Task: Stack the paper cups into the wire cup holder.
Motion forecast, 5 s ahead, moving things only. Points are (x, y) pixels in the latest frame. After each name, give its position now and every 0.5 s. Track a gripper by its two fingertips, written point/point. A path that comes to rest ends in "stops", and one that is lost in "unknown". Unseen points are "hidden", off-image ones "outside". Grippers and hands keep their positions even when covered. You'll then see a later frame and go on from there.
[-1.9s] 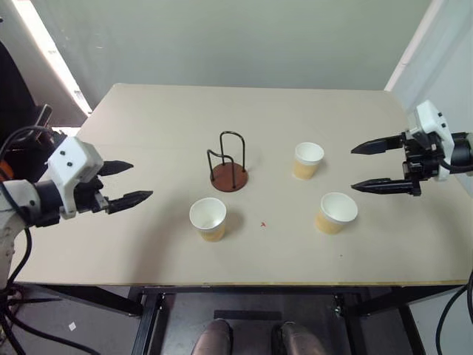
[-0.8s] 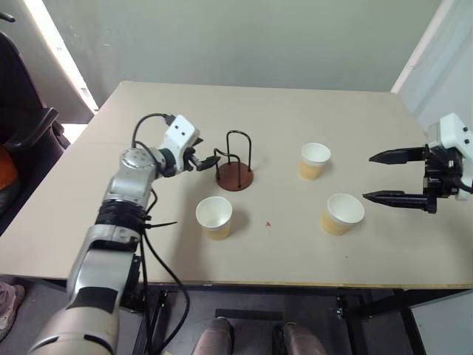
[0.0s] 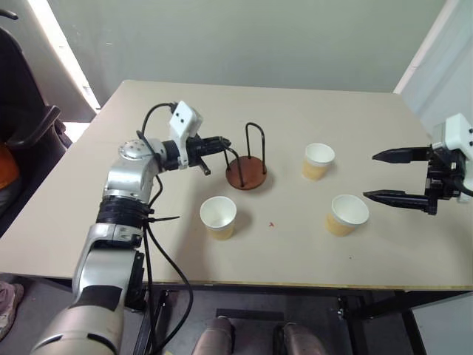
wire cup holder with wooden base: (245, 160) (280, 180) (282, 224) (281, 230) (281, 231) (278, 231) (276, 231) (273, 232) stops
tan and white paper cup: (347, 214) (347, 214) (347, 214) (347, 214) (347, 214) (342, 213) (340, 212) (335, 155) (295, 171) (279, 189) (282, 201)
tan and white paper cup: (318, 161) (319, 161) (319, 161) (319, 161) (319, 161) (313, 160) (311, 160) (306, 160) stops
tan and white paper cup: (219, 217) (221, 217) (221, 217) (221, 218) (220, 218) (215, 220) (214, 221) (210, 222) stops
left gripper: (230, 142)/(231, 144) (268, 153)/(269, 156) (275, 195)/(276, 199) (273, 191)/(276, 211) (259, 179)/(260, 203) (213, 167)/(216, 194) (204, 174)/(208, 212) (201, 172)/(206, 211) (202, 176)/(208, 215) (203, 178)/(210, 217) (205, 174)/(213, 212)
right gripper: (372, 158)/(363, 194) (340, 175)/(337, 214) (338, 176)/(333, 214) (338, 179)/(334, 216) (338, 197)/(336, 232) (338, 206)/(337, 235) (334, 210)/(331, 223) (342, 159)/(339, 168) (308, 175)/(306, 184) (289, 193)/(289, 201) (291, 195)/(292, 205)

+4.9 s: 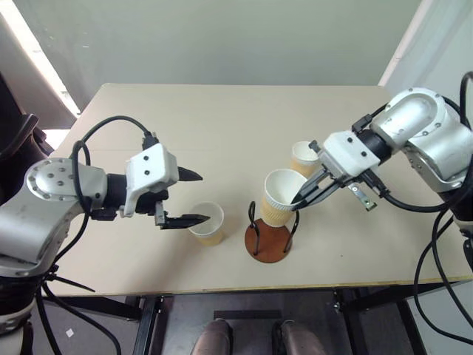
tan and white paper cup: (283, 197) (276, 217) (272, 226) (272, 226) (273, 226) (270, 226) (267, 225) stops
tan and white paper cup: (305, 159) (304, 159) (303, 159) (305, 156) (300, 134) (286, 162) (279, 193) (271, 206) (265, 219) stops
tan and white paper cup: (208, 223) (207, 222) (205, 223) (205, 223) (206, 224) (205, 223) (202, 223) (199, 223) (200, 222) (195, 223) (194, 225)
left gripper: (203, 178)/(211, 217) (213, 156)/(225, 192) (213, 145)/(229, 178) (204, 148)/(223, 180) (197, 153)/(214, 186) (205, 163)/(218, 197) (201, 184)/(208, 224) (188, 195)/(193, 238) (179, 185)/(185, 226) (196, 192)/(195, 226) (201, 204)/(203, 216)
right gripper: (291, 203)/(291, 210) (290, 162)/(296, 183) (302, 149)/(305, 169) (308, 156)/(307, 167) (312, 137)/(307, 148) (305, 164)/(301, 177) (293, 198)/(292, 208) (281, 201)/(293, 218) (269, 177)/(295, 214) (269, 147)/(277, 191) (274, 144)/(277, 188)

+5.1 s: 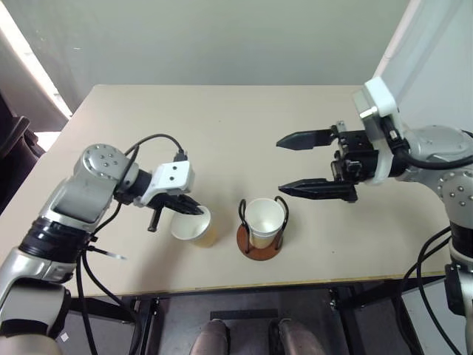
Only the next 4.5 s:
wire cup holder with wooden base: (262, 231) (266, 231) (270, 232) (273, 232) (277, 233) (275, 234) (272, 232) (269, 230) stops
tan and white paper cup: (264, 226) (269, 226) (272, 226) (277, 226) (281, 227) (279, 227) (275, 226) (272, 224) stops
tan and white paper cup: (264, 220) (269, 220) (273, 220) (278, 221) (282, 222) (280, 222) (276, 221) (272, 219) stops
tan and white paper cup: (194, 225) (237, 182) (262, 186) (267, 200) (275, 205) (280, 215) (277, 216) (273, 214) stops
left gripper: (201, 206)/(204, 213) (246, 156)/(250, 165) (277, 161)/(278, 171) (283, 180)/(282, 189) (302, 180)/(287, 201) (285, 160)/(270, 189) (186, 172)/(183, 199) (92, 191)/(102, 214) (94, 198)/(106, 221) (94, 200)/(107, 222)
right gripper: (276, 144)/(278, 188) (319, 143)/(321, 186) (336, 144)/(337, 189) (342, 148)/(341, 195) (340, 149)/(339, 196) (326, 154)/(331, 200) (357, 153)/(359, 190) (389, 151)/(388, 179) (377, 148)/(378, 176) (374, 150)/(374, 178)

